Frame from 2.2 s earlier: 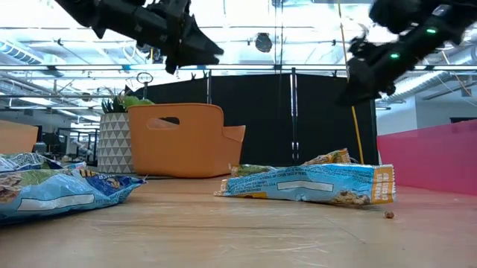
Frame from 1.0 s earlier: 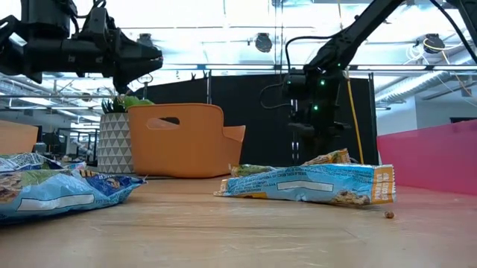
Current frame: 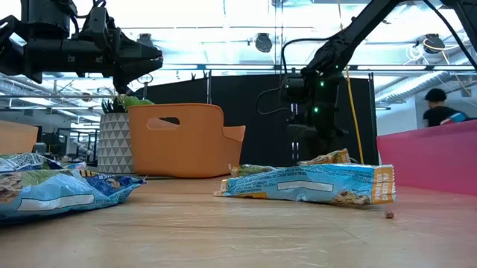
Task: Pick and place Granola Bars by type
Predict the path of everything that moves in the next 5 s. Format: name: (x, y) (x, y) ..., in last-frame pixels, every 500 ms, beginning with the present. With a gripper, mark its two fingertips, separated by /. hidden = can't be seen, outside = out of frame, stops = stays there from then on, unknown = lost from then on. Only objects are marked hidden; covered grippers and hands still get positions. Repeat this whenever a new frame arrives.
red granola bar: (322, 170) (294, 131) (254, 82) (231, 75) (218, 111) (216, 122) (213, 120) (211, 117) (209, 115) (210, 118) (211, 125)
robot's right gripper: (314, 166)/(315, 166) (288, 134)/(288, 134) (235, 63)/(235, 63) (219, 57)/(219, 57) (210, 120)/(210, 120) (206, 118)/(206, 118) (203, 115)/(203, 115) (201, 112)/(201, 112) stops

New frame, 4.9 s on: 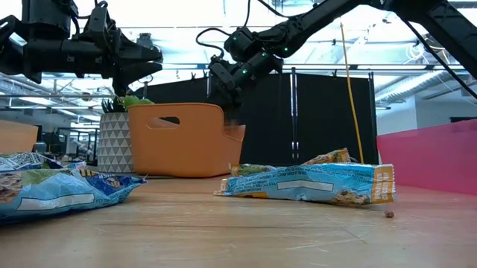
robot's left gripper: (163, 66)/(162, 56) (163, 66)/(162, 56) (163, 68)/(162, 58) (163, 69)/(162, 60) (162, 72)/(163, 63) (162, 76)/(162, 69) (146, 79)/(145, 73) (131, 70)/(127, 62) stops
robot's right gripper: (199, 110)/(201, 112) (192, 99)/(194, 104) (211, 70)/(210, 74) (304, 61)/(301, 65) (323, 125)/(312, 131) (306, 153)/(298, 153) (306, 155)/(300, 155) (308, 156)/(302, 158) (307, 179)/(302, 177) (305, 157)/(304, 157) (314, 158)/(307, 160)

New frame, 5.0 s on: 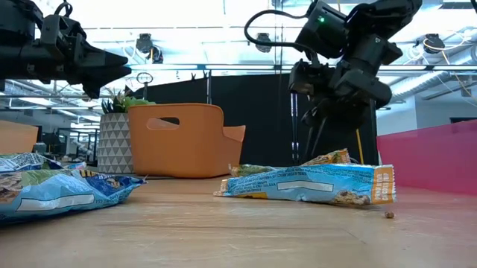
pink and green granola bar: hidden hidden hidden (277, 160) (304, 131) (349, 82) (366, 58) (380, 30) (379, 4) (377, 13) (385, 38)
robot's right gripper: (314, 158)/(307, 160) (313, 163)/(307, 165) (308, 171)/(303, 171) (304, 169)/(304, 169) (303, 108)/(303, 108) (374, 76)/(374, 76) (418, 67)/(418, 67) (400, 30)/(400, 30) (400, 6)/(400, 6) (408, 19)/(408, 19) (378, 47)/(378, 47)

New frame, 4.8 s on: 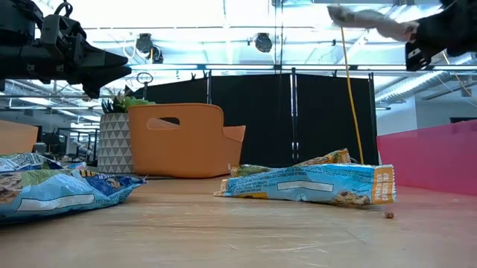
pink and green granola bar: (371, 22) (406, 61) (441, 100) (449, 132) hidden hidden hidden hidden hidden hidden hidden
robot's right gripper: (395, 31)/(395, 31) (385, 58)/(385, 58) (472, 76)/(472, 76) outside outside/(474, 124) (378, 18)/(364, 36) (331, 56)/(319, 71) (323, 151)/(312, 150) (312, 160)/(302, 159) (320, 180)/(310, 178) (315, 178)/(314, 178)

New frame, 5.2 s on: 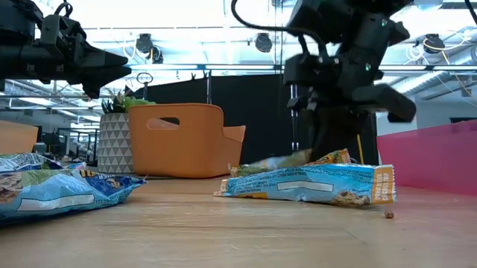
orange and green granola bar: (284, 166) (288, 87) (299, 67) (308, 68) (311, 70) (335, 53) (354, 33) (366, 26) (369, 25) hidden (438, 56)
robot's right gripper: (312, 166)/(311, 166) (311, 85)/(310, 85) (322, 72)/(321, 72) (326, 70)/(325, 70) (328, 71)/(328, 72) (350, 52)/(349, 52) (373, 28)/(372, 28) (379, 32)/(378, 32) (402, 4)/(401, 4) outside outside

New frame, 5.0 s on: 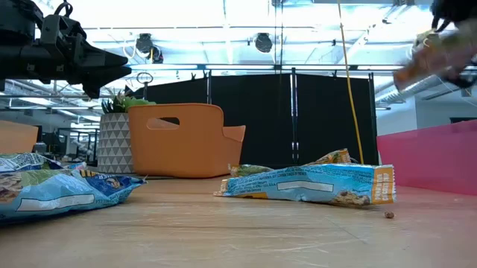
orange and green granola bar: (438, 56) (458, 127) (437, 138) hidden hidden hidden hidden hidden hidden hidden hidden
robot's right gripper: outside outside (470, 134)/(470, 134) outside/(475, 145) (409, 38)/(386, 56) (384, 7)/(361, 23) (342, 51)/(335, 56) outside/(418, 0) (349, 37)/(338, 47) (348, 69)/(338, 79) (371, 114)/(360, 121)

